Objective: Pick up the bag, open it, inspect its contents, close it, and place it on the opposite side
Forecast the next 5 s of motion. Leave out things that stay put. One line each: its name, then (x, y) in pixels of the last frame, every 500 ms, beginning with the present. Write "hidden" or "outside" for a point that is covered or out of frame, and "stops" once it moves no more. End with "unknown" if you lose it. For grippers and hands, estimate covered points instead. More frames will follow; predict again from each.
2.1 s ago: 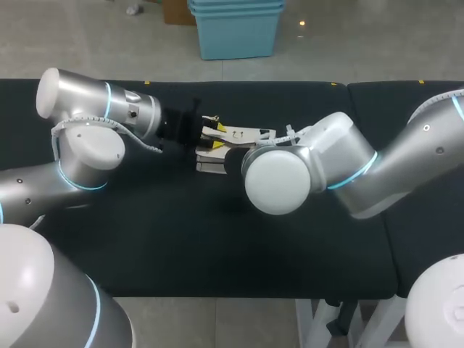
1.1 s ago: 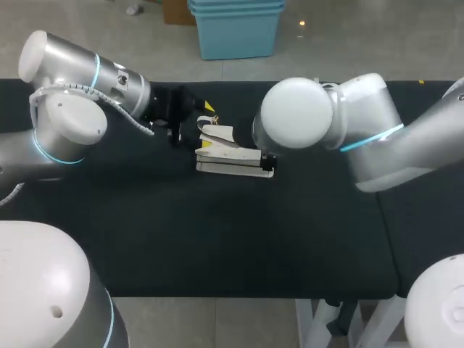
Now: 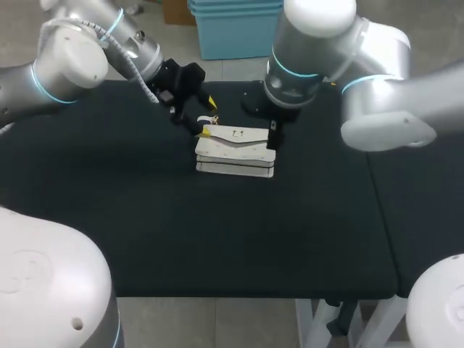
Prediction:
robot's left gripper: (209, 119) (208, 113) (196, 114) (192, 120) (189, 124) (189, 129) (201, 132) stops
robot's right gripper: (275, 126) (278, 112) (292, 114) (290, 125) (294, 129) (282, 138) (276, 138) (272, 139) stops

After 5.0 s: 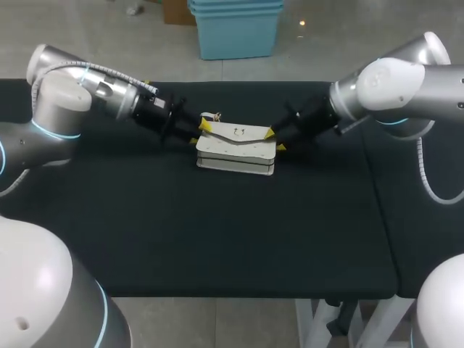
white handbag: (236, 147) (236, 147) (236, 147) (239, 145) (245, 143) (246, 143) (271, 131) (301, 116) (317, 112) (330, 110) (358, 102)
robot's left gripper: (203, 133) (189, 125) (171, 122) (165, 126) (163, 124) (163, 124) (152, 121) (138, 116) (120, 115) (120, 111) (108, 98)
robot's right gripper: (273, 142) (279, 144) (275, 150) (275, 149) (285, 143) (285, 143) (303, 131) (337, 114) (366, 108) (367, 107) (397, 98)

